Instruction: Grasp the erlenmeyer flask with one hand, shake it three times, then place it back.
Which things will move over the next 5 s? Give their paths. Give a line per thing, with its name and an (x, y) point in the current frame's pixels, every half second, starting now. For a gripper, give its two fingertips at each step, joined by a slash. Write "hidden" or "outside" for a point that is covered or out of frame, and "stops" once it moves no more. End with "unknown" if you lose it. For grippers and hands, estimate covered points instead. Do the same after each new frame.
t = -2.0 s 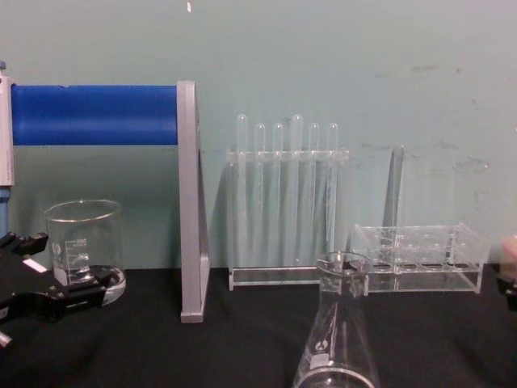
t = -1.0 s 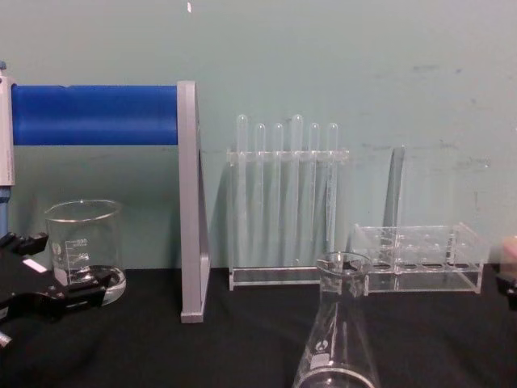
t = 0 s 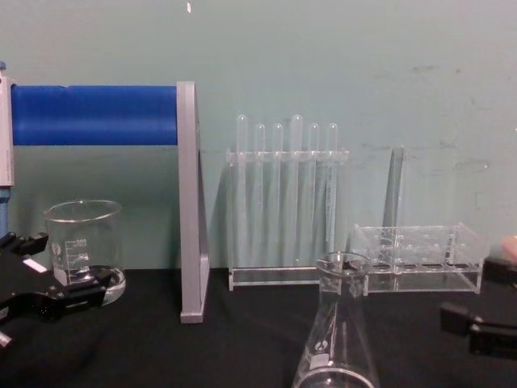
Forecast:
glass erlenmeyer flask: (338, 348) (338, 348) (338, 348) (338, 348) (338, 348) (338, 348) (338, 348) (338, 348) (338, 348) (337, 348) (350, 314)
right gripper: (444, 317)/(487, 269) (395, 320)/(432, 273) (353, 316)/(389, 273) (327, 314)/(363, 272) (315, 315)/(351, 274) (313, 317)/(349, 275) (313, 316)/(349, 275) (314, 314)/(348, 276) (317, 308)/(343, 283) (320, 305)/(341, 286) (342, 259)/(363, 241)

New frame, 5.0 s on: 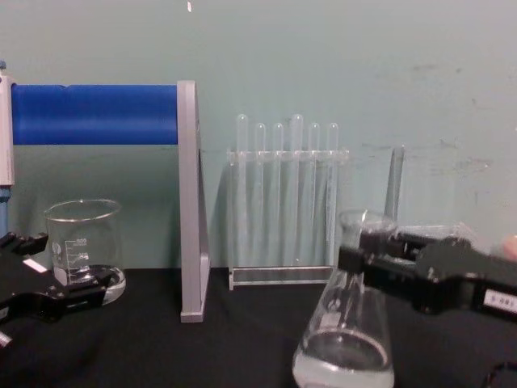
glass erlenmeyer flask: (350, 314) (420, 236) (496, 217) (446, 222) (347, 237) (293, 247) (408, 214) (514, 222) (494, 214) (330, 246) (292, 251)
right gripper: (342, 259)/(363, 241) (415, 173)/(444, 162) (492, 153)/(515, 145) (442, 157)/(471, 147) (342, 171)/(370, 156) (284, 179)/(311, 162) (402, 154)/(432, 143) outside (489, 154)/(515, 145) (322, 181)/(352, 166) (281, 186)/(309, 169)

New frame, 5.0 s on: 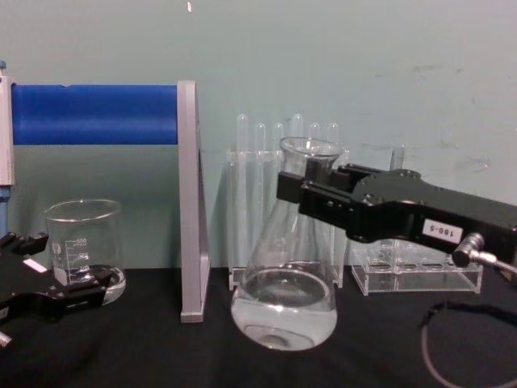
glass erlenmeyer flask: (292, 251) (407, 224) (428, 221) (385, 235) (342, 248) (308, 255) (378, 233) (435, 221) (439, 228) (429, 237) (361, 252)
right gripper: (281, 186)/(309, 169) (400, 162)/(430, 151) (422, 159)/(453, 149) (379, 170)/(409, 158) (336, 181)/(365, 167) (299, 187)/(328, 172) (370, 169)/(400, 158) (430, 160)/(460, 151) (435, 166)/(466, 157) (424, 175)/(455, 164) (353, 190)/(382, 177)

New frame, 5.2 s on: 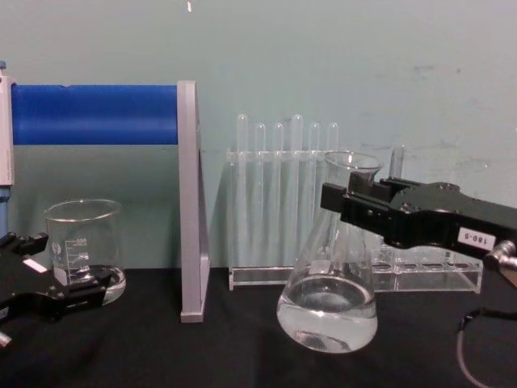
glass erlenmeyer flask: (334, 259) (338, 272) (343, 305) (339, 325) (332, 337) (328, 342) (329, 344) stops
right gripper: (325, 196)/(352, 182) (328, 209)/(354, 195) (330, 247)/(354, 232) (324, 271)/(347, 255) (314, 286)/(337, 270) (310, 293)/(332, 276) (310, 297)/(332, 280) (312, 301)/(334, 284) (312, 300)/(334, 283) (309, 301)/(335, 281) (303, 306)/(341, 275)

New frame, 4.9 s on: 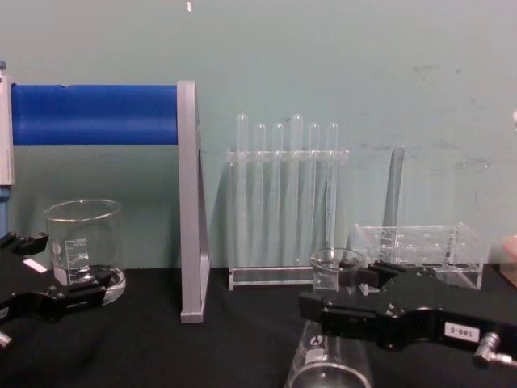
right gripper: (303, 306)/(341, 276) (301, 309)/(343, 273) (302, 310)/(344, 275) (331, 300)/(375, 265) (378, 281)/(425, 249) (408, 273)/(460, 244) (416, 280)/(472, 258) (421, 286)/(481, 270) (420, 291)/(481, 275) stops

